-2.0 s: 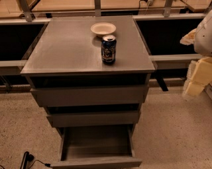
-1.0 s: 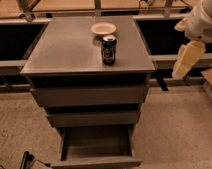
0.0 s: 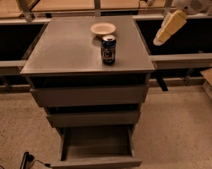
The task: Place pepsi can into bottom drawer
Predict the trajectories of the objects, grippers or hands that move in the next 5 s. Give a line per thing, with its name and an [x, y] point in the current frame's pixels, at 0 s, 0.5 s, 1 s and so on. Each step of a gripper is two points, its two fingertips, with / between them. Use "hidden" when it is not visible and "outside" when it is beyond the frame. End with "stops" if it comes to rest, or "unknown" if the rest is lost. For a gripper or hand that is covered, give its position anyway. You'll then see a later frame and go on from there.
blue pepsi can: [109, 50] [109, 50] [109, 50] [109, 50] [109, 50] [109, 50] [109, 50] [109, 50] [109, 50] [108, 48] [110, 44]
robot gripper: [156, 43]/[165, 0] [145, 45]/[158, 3] [133, 50]/[150, 13] [122, 57]/[139, 25] [113, 62]/[130, 32] [110, 62]/[127, 33] [104, 59]/[123, 32] [100, 57]/[116, 34] [95, 55]/[110, 36] [97, 49]/[104, 38] [99, 44]/[106, 34]

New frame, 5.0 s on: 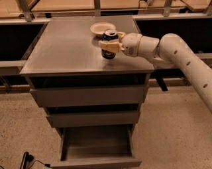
blue pepsi can: [110, 44] [112, 53] [114, 61] [120, 77] [127, 93] [126, 101] [125, 109] [120, 122] [119, 125] [119, 132] [119, 135]
robot gripper: [99, 44]/[106, 34] [103, 55]/[108, 41] [106, 67]/[111, 48] [113, 83]/[116, 66] [119, 99]/[121, 84] [118, 107]/[120, 92] [118, 114]/[120, 101] [113, 126]/[115, 113] [112, 129]/[114, 117] [112, 135]/[114, 124] [113, 138]/[115, 128]

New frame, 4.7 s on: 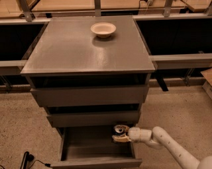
blue pepsi can: [119, 134] [119, 136] [120, 137] [120, 139] [119, 139] [118, 139] [118, 140] [117, 140] [117, 141] [116, 141] [114, 142]
robot gripper: [112, 137]/[115, 127] [113, 138]/[115, 129] [114, 140]/[115, 130] [114, 142]/[116, 132] [114, 143]/[116, 133] [113, 144]/[115, 134] [113, 145]/[115, 135] [112, 145]/[114, 135] [112, 146]/[114, 135] [111, 147]/[113, 135] [111, 150]/[112, 135]

